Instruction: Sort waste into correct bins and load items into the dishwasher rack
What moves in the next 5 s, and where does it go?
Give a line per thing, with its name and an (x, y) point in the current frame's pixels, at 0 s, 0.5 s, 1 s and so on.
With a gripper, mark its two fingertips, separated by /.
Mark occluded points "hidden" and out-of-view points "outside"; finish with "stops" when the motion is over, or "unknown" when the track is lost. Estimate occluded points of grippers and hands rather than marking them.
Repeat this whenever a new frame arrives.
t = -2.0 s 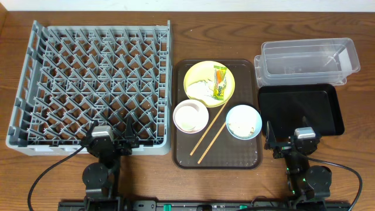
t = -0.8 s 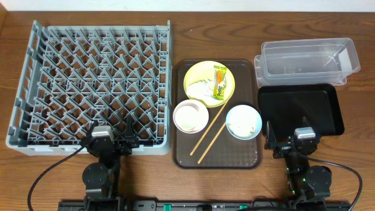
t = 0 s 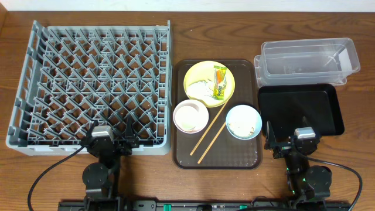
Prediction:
green and orange snack wrapper: (220, 83) (220, 83) (220, 83) (220, 83) (220, 83) (220, 83) (226, 83) (254, 77) (282, 71) (288, 69) (285, 70)
robot's right gripper: (270, 122)/(302, 119) (270, 122)/(302, 119) (271, 111)/(303, 108) (260, 88)/(290, 84) (244, 64)/(267, 60) (216, 78)/(235, 76) (217, 87)/(229, 87) (225, 82)/(225, 82) (280, 48)/(280, 48) (295, 53)/(303, 62) (283, 45)/(297, 52)

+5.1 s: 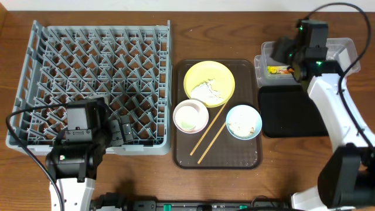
crumpled white napkin: (206, 91) (206, 91) (207, 90) (222, 73) (291, 38) (295, 67) (295, 67) (295, 67) (295, 67) (295, 67) hidden
light blue bowl: (244, 122) (244, 122) (244, 122) (244, 122) (244, 122) (244, 122) (244, 122) (244, 122) (244, 121) (250, 113) (269, 103)
rice food scraps: (242, 125) (242, 125) (242, 125) (242, 125) (242, 125) (242, 125) (242, 125) (242, 125) hidden hidden (263, 106)
robot's right gripper: (272, 43)/(289, 49) (209, 73)/(228, 68) (200, 91)/(210, 89) (231, 60)/(231, 60) (300, 39)/(305, 41) (275, 55)/(293, 59) (227, 110)/(242, 106) (220, 125)/(229, 124) (228, 125)/(228, 125) (227, 108)/(227, 108) (263, 95)/(263, 95)

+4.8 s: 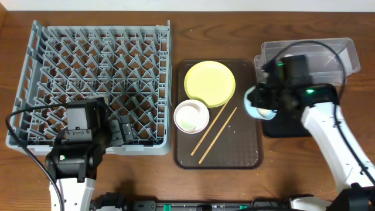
light blue bowl: (261, 103) (280, 103) (291, 102) (298, 101) (298, 102) (303, 98) (308, 87) (283, 85) (252, 83) (222, 80) (215, 80)
rice food scraps: (263, 106) hidden (299, 114) stops
robot's right gripper: (249, 97)/(249, 97) (279, 94)/(279, 94) (295, 92)/(295, 92) (307, 93)/(307, 93) (308, 93)/(308, 93) (315, 86)/(315, 86) (318, 80)/(318, 80) (284, 80)/(284, 80) (226, 82)/(226, 82) (208, 85)/(210, 84) (201, 88)/(211, 83)

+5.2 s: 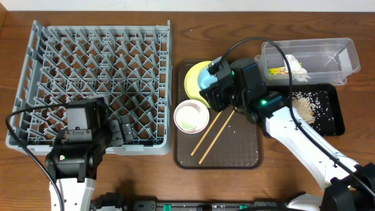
white cup: (187, 118) (191, 118) (193, 112) (194, 100) (194, 95) (196, 92) (198, 90) (198, 89) (198, 89) (198, 88) (186, 89)
robot's left gripper: (95, 125)/(128, 120) (95, 125)/(128, 120) (98, 124)/(130, 119) (144, 95)/(164, 95) (190, 85)/(195, 88) (201, 91)/(205, 93) (204, 94)/(208, 95) (204, 93)/(208, 94) (204, 90)/(208, 91) (205, 90)/(208, 92) (183, 88)/(191, 88)
robot's right gripper: (200, 94)/(210, 88) (193, 119)/(200, 115) (204, 105)/(204, 105) (213, 83)/(213, 83) (199, 89)/(199, 89) (200, 85)/(200, 85) (207, 79)/(207, 79) (208, 81)/(208, 81) (206, 82)/(206, 82) (205, 84)/(207, 80) (214, 94)/(219, 92)

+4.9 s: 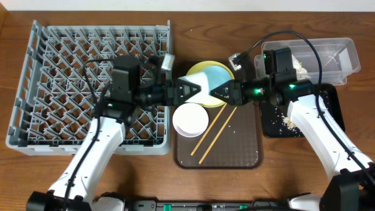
white cup: (195, 88) (132, 97) (120, 113) (121, 114) (121, 115) hidden (121, 115) stops
pale pink bowl: (190, 120) (190, 120) (190, 120) (190, 120) (190, 120) (190, 120) (190, 120) (190, 120) (177, 92) (164, 63) (146, 43)
robot's left gripper: (191, 88)/(198, 89) (122, 99)/(137, 95) (108, 111)/(125, 106) (108, 117)/(127, 111) (104, 115)/(128, 107) (133, 110)/(158, 108) (184, 103)/(206, 112) (207, 127)/(215, 131) (214, 121)/(214, 121) (181, 69)/(181, 70) (142, 39)/(142, 39)
robot's right gripper: (212, 93)/(217, 91) (232, 98)/(240, 96) (236, 96)/(245, 93) (236, 96)/(246, 93) (235, 96)/(247, 93) (235, 97)/(247, 94) (257, 95)/(275, 97) (261, 96)/(280, 98) stops

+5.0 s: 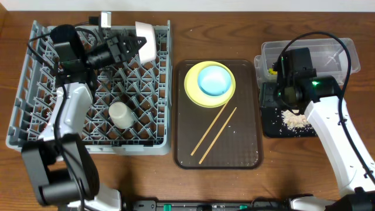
light blue bowl: (214, 80) (214, 80) (214, 80) (214, 80) (214, 80) (214, 80) (214, 80) (213, 80) (201, 79) (177, 76) (154, 74)
pale pink bowl: (146, 43) (145, 54) (139, 57) (134, 62) stops
robot's left gripper: (142, 39)/(142, 39) (141, 49)/(141, 49) (129, 51)/(129, 48) (108, 54)/(107, 45) (103, 43)/(105, 34) (150, 53)/(169, 49) (198, 69)/(220, 83) (211, 80)/(229, 94) (215, 88)/(216, 89) (205, 79)/(206, 79) (160, 66)/(160, 66)
robot's right gripper: (261, 97)/(280, 99) (261, 97)/(280, 99) (261, 98)/(280, 100) (261, 98)/(280, 100) (261, 98)/(280, 100) (261, 99)/(280, 101) (278, 108)/(296, 112) (283, 108)/(302, 114) stops

